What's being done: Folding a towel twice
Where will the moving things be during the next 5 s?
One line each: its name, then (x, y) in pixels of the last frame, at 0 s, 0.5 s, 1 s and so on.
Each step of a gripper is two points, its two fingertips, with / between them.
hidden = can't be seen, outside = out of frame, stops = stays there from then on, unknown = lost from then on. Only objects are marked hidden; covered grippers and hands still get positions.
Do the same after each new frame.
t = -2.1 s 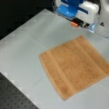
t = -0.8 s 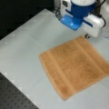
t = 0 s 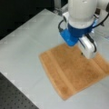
gripper: (74, 43)/(83, 55) (72, 53)/(80, 67) (70, 59)/(75, 74) (70, 64)/(75, 80) (66, 73)/(70, 89) (67, 82)/(69, 99) (67, 87)/(69, 104) (63, 87)/(63, 104) (63, 88)/(64, 104) (63, 87)/(65, 104) (63, 87)/(65, 103)

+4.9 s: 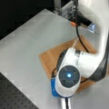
orange-brown towel: (75, 66) (75, 66) (75, 66) (75, 66) (76, 64) (78, 60) (78, 60) (83, 59) (85, 59) (86, 59) (87, 59)
gripper: (63, 87)/(65, 104) (63, 87)/(65, 103) (64, 90)/(65, 100) (65, 92)/(65, 93) (67, 85)/(67, 86) (70, 71)/(70, 71) (75, 62)/(75, 63) (92, 62)/(92, 62) (97, 58)/(97, 59) (101, 62)/(101, 62) (103, 67)/(103, 67)

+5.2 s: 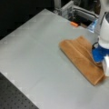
orange-brown towel: (87, 60) (89, 60) stops
gripper: (104, 68)/(104, 68) outside outside outside outside outside (103, 61)/(107, 74) (102, 64)/outside (96, 68)/(103, 82) (96, 71)/(104, 86) (96, 73)/(104, 88)

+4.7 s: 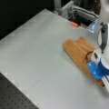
orange-brown towel: (90, 60) (90, 60) (90, 60) (90, 60) (90, 60) (90, 60) (90, 60) (90, 60) (90, 61) (91, 61) (90, 58)
gripper: (97, 72)/(104, 87) (96, 74)/(103, 88) (98, 75)/(104, 89) (98, 75)/(102, 89) (96, 74)/(100, 89) (98, 76)/(102, 91) (99, 76)/(102, 91) (99, 78)/(102, 90) (98, 82)/(98, 84) (99, 82)/(99, 83) (104, 71)/(105, 73)

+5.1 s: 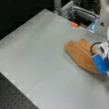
orange-brown towel: (90, 57) (89, 55) (88, 53) (87, 51) (84, 49) (82, 48) (81, 49) (81, 49) (81, 50) (82, 51) (82, 51)
gripper: (104, 70)/(105, 71) (102, 65)/(102, 66) (93, 57)/(94, 58) (84, 51)/(85, 51) (79, 48)/(80, 48) (70, 46)/(71, 46) (64, 46)/(65, 46) (71, 50)/(72, 50) (72, 51)/(73, 52) (68, 50)/(75, 54) (66, 49)/(77, 54)

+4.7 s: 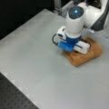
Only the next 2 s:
gripper: (67, 49)/(76, 54) (65, 47)/(77, 52) (64, 44)/(76, 49) (69, 38)/(81, 43) (74, 34)/(87, 37)

